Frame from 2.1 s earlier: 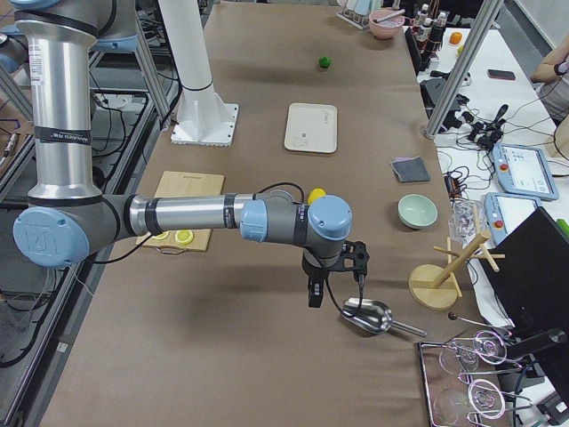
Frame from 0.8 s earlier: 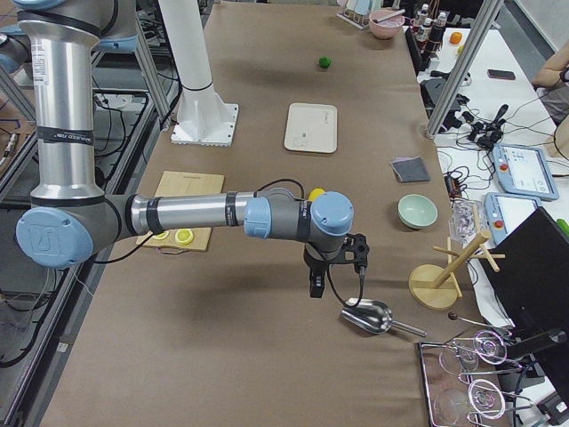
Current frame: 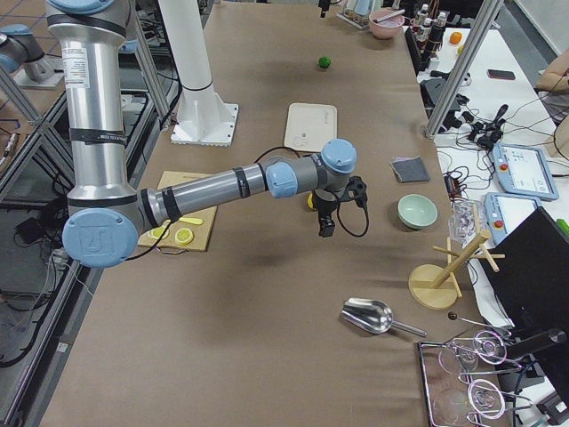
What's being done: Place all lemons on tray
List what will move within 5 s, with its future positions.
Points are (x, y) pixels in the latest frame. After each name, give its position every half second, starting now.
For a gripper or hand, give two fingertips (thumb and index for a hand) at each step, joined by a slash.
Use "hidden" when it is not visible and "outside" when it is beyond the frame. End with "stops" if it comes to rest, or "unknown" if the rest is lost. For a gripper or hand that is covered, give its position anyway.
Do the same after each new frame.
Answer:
yellow lemon: (317, 199) (317, 199) (317, 199) (317, 199) (317, 199) (317, 199) (317, 200) (317, 200) (317, 196) (320, 181) (323, 165)
green lime: (325, 62) (325, 62) (325, 62) (325, 62) (325, 62) (325, 58) (326, 46) (327, 34) (327, 29) (322, 42) (318, 55)
robot's left gripper: (319, 10)/(321, 20) (326, 25)/(328, 34) (326, 39)/(328, 48) (327, 50)/(330, 59) (326, 57)/(329, 65) (324, 60)/(326, 67) (323, 61)/(324, 67) (324, 43)/(326, 49) (329, 21)/(331, 27) (328, 26)/(331, 32) (317, 50)/(321, 56)
robot's right gripper: (316, 209)/(322, 235) (317, 188)/(322, 210) (313, 178)/(323, 196) (310, 182)/(328, 195) (306, 184)/(324, 196) (309, 186)/(328, 196) (311, 191)/(330, 201) (311, 194)/(330, 204) (310, 196)/(327, 205) (311, 191)/(325, 199) (315, 166)/(328, 176)

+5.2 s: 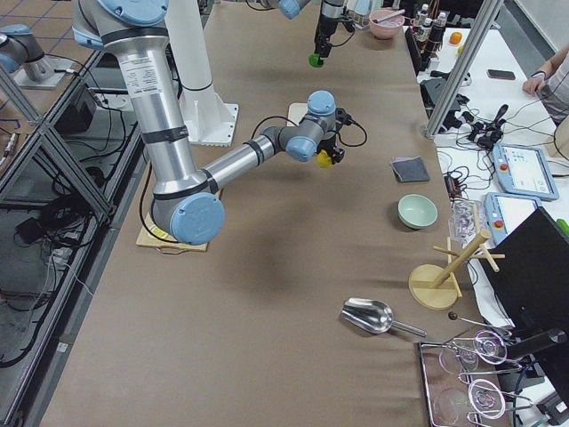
yellow lemon: (325, 158) (324, 145) (321, 138) (318, 135) (316, 135) (316, 138) (317, 140) hidden hidden hidden (317, 140)
green lime: (316, 61) (321, 79) hidden hidden hidden hidden hidden hidden hidden (306, 125) (306, 125)
person's hand: (525, 85)/(525, 92) (525, 85)/(525, 92) (525, 85)/(525, 92) (525, 85)/(525, 92) (525, 85)/(525, 92) (525, 85)/(525, 92) (528, 82)/(528, 87) (541, 67)/(542, 68) (555, 52)/(556, 48) (566, 40)/(567, 32) (566, 42)/(567, 34)
robot's left gripper: (315, 60)/(318, 67) (321, 79)/(324, 87) (320, 92)/(323, 100) (314, 102)/(317, 109) (313, 101)/(318, 111) (318, 80)/(323, 91) (325, 36)/(326, 46) (326, 14)/(326, 23) (317, 3)/(316, 12) outside/(308, 2) outside
robot's right gripper: (320, 154)/(334, 163) (320, 139)/(334, 146) (317, 129)/(330, 135) (312, 127)/(325, 133) (311, 131)/(323, 137) (310, 132)/(323, 138) (309, 131)/(326, 139) (314, 129)/(332, 138) (327, 129)/(345, 141) (336, 147)/(352, 162) (328, 173)/(339, 193)

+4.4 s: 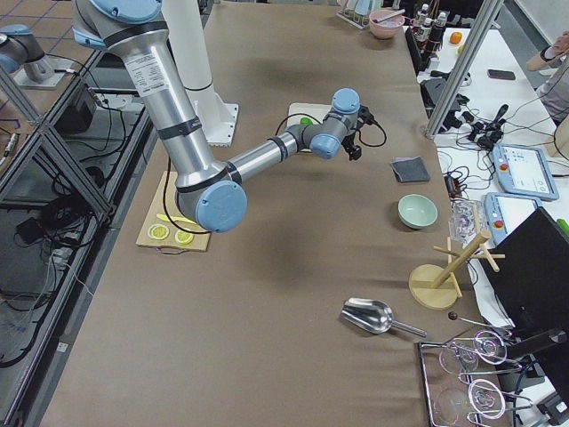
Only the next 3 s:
robot's left gripper: outside/(309, 4) outside outside stops
robot's right gripper: (335, 143)/(351, 158) (332, 166)/(343, 185) (313, 207)/(319, 230) (302, 232)/(302, 257) (295, 249)/(294, 276) (296, 262)/(293, 292) (297, 266)/(295, 296)

